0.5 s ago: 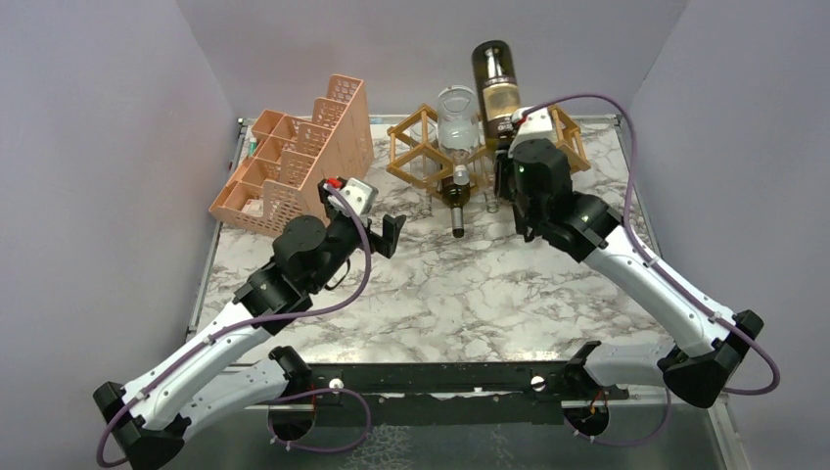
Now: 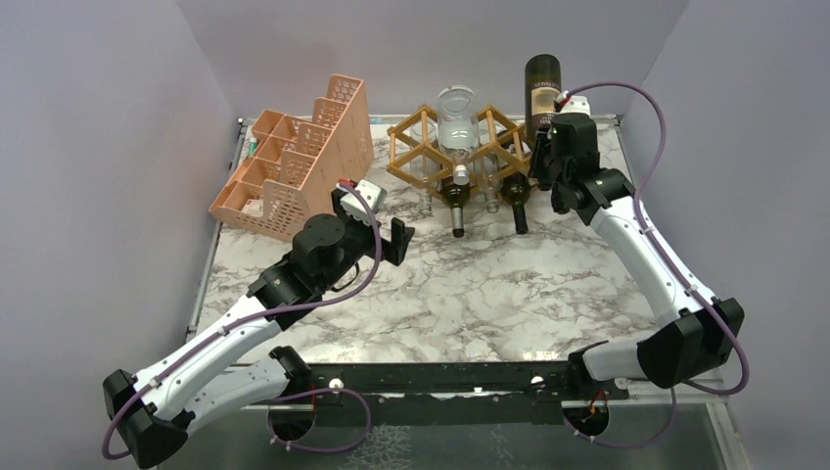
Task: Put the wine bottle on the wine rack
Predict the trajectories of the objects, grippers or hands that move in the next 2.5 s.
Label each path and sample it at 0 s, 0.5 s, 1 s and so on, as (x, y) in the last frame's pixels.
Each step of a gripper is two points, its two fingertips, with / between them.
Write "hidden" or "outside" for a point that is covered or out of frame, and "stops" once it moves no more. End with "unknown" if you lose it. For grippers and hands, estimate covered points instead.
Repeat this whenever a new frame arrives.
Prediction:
dark wine bottle with brown label: (543, 108) (524, 130) stops
robot's left gripper: (376, 209)/(414, 229) (374, 218)/(412, 233) (368, 214)/(407, 229) (369, 213)/(408, 229) (368, 212)/(407, 229) (347, 192)/(390, 207)
robot's right gripper: (532, 160)/(545, 161) (523, 179)/(535, 179) (521, 182)/(537, 182) (523, 178)/(537, 177) (518, 177)/(545, 175) (539, 174)/(570, 177)

